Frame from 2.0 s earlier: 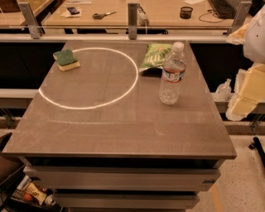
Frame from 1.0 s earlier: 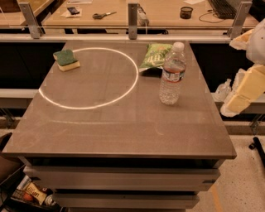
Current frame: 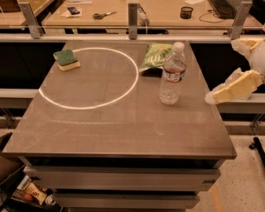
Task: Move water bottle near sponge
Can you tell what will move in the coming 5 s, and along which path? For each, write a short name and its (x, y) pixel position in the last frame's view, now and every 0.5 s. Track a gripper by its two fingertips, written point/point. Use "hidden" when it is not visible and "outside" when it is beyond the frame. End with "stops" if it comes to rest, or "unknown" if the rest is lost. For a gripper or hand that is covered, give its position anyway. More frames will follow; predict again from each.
clear plastic water bottle: (173, 75) (173, 75) (173, 75) (173, 75) (173, 75) (173, 75) (173, 75) (173, 75) (172, 75) (169, 75) (167, 75)
robot gripper: (207, 99)/(233, 43) (196, 91)/(225, 41) (185, 89)/(217, 42) (175, 90)/(208, 46) (165, 86)/(202, 43) (158, 86)/(196, 46) (153, 89)/(189, 49) (151, 91)/(184, 52) (149, 88)/(176, 55) (151, 77)/(165, 59) (152, 73)/(161, 60)

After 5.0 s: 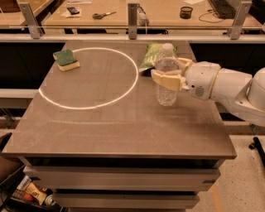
clear plastic water bottle: (167, 75) (165, 72) (163, 69) (155, 45) (142, 29) (123, 20) (100, 19) (95, 22) (90, 24) (86, 28) (85, 32)
robot gripper: (152, 73)/(161, 60) (151, 70)/(159, 58) (149, 68)/(157, 55) (142, 41)/(149, 30) (128, 24)/(135, 15) (109, 16)/(116, 8) (87, 14)/(94, 7) (82, 16)/(89, 10) (76, 19)/(84, 12) (73, 22)/(80, 15) (73, 27)/(80, 20)

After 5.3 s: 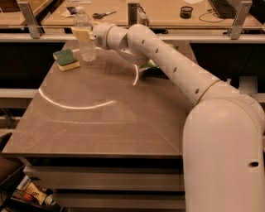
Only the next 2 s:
robot gripper: (72, 30)/(79, 24) (72, 31)/(79, 24) (71, 32)/(78, 25) (69, 33)/(78, 25) (67, 34)/(78, 25)

